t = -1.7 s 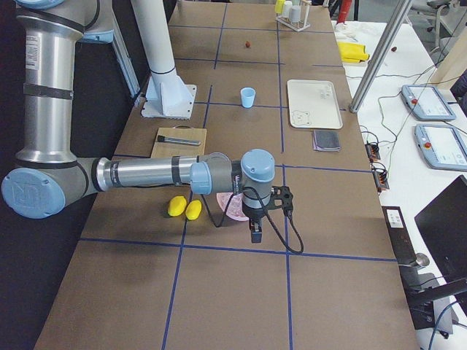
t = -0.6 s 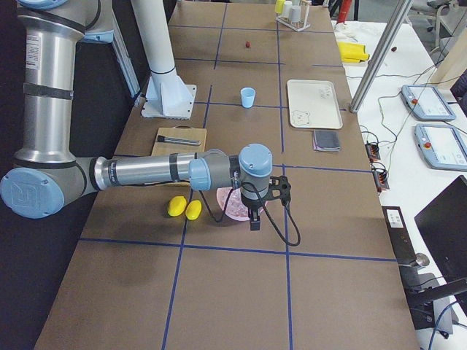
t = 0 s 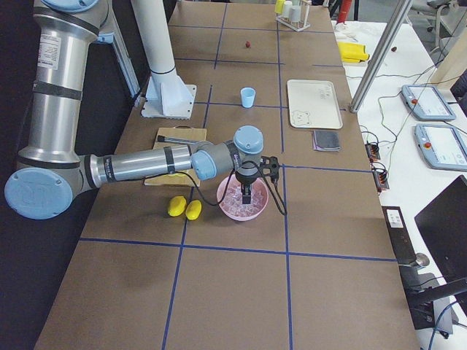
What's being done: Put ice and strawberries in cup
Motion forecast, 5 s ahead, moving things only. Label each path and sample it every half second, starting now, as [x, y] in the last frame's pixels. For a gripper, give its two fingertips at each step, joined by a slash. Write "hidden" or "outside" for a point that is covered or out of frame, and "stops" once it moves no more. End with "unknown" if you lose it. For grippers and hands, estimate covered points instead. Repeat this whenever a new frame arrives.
clear ice cube: [235, 196] [235, 196] [235, 196] [235, 196] [235, 196] [235, 196] [235, 196] [235, 195] [237, 191] [239, 179] [240, 166]
right gripper: [244, 203]/[250, 203] [235, 196]/[241, 197] [231, 194]/[237, 195] [231, 195]/[237, 196] [231, 195]/[236, 197] [231, 195]/[237, 197] [232, 195]/[238, 197] [232, 195]/[238, 196] [234, 191]/[240, 192] [235, 178]/[242, 179] [237, 165]/[244, 167]

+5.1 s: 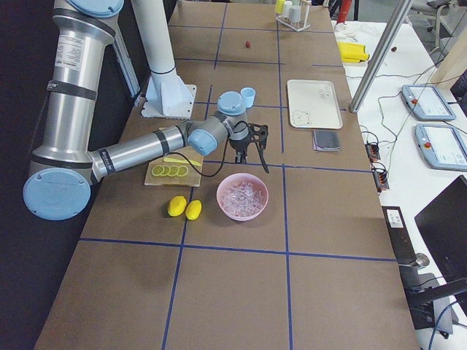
clear ice cube: [241, 163] [244, 116] [246, 89] [247, 87] hidden hidden hidden hidden hidden hidden hidden
right gripper: [237, 162]/[244, 163] [240, 115]/[248, 117] [243, 88]/[250, 89] [243, 85]/[250, 87] [242, 89]/[248, 90] [242, 92]/[248, 95] [249, 100]/[255, 102] [253, 131]/[259, 133] [253, 161]/[259, 163] [254, 180]/[259, 180] [258, 189]/[265, 187]

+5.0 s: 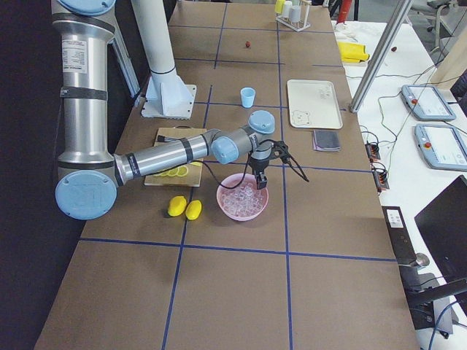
clear ice cube: [256, 195] [256, 195] [256, 195] [256, 195] [256, 195] [257, 184] [258, 164] [257, 138] [251, 101] [248, 89] [244, 88]
right gripper: [258, 189]/[265, 187] [257, 192]/[264, 189] [256, 194]/[263, 191] [254, 195]/[262, 193] [253, 195]/[260, 194] [254, 184]/[260, 183] [256, 164]/[261, 162] [255, 139]/[260, 137] [249, 101]/[254, 102] [245, 88]/[251, 89] [242, 87]/[248, 89]

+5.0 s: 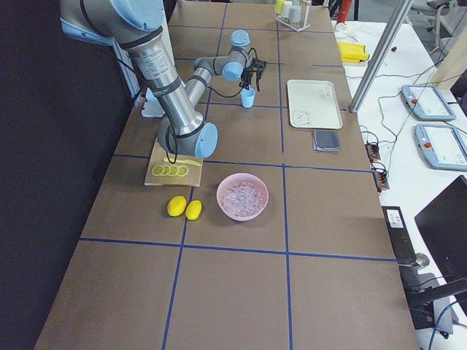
right gripper: [242, 87]/[248, 89] [240, 89]/[246, 91] [241, 94]/[247, 97] [246, 106]/[252, 109] [251, 118]/[257, 120] [249, 139]/[256, 143] [246, 163]/[253, 168] [242, 179]/[250, 183] [240, 192]/[247, 196] [239, 197]/[246, 201] [238, 203]/[244, 207]

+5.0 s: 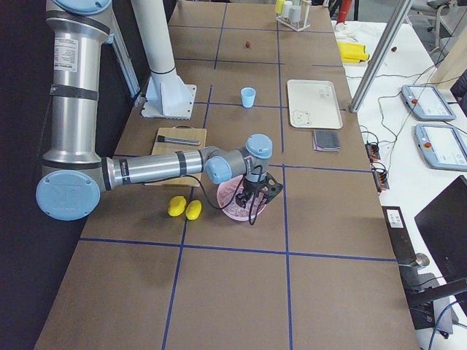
clear ice cube: [234, 206] [234, 206] [234, 206] [235, 205] [236, 203] [237, 200] [242, 183] [250, 147] [247, 122] [241, 100] [238, 84]
right gripper: [238, 203]/[244, 207] [235, 203]/[242, 208] [232, 204]/[239, 208] [231, 203]/[238, 207] [233, 201]/[239, 205] [234, 198]/[241, 202] [239, 181]/[245, 185] [247, 145]/[254, 149] [244, 120]/[251, 123] [238, 98]/[245, 101] [235, 82]/[241, 85]

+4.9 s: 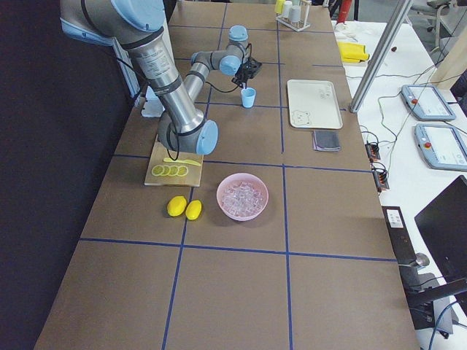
right gripper: [234, 82]/[240, 85] [237, 84]/[243, 87] [239, 87]/[245, 90] [241, 92]/[246, 95] [244, 105]/[249, 108] [249, 131]/[254, 133] [250, 143]/[256, 145] [250, 150]/[256, 151] [250, 157]/[256, 158] stops

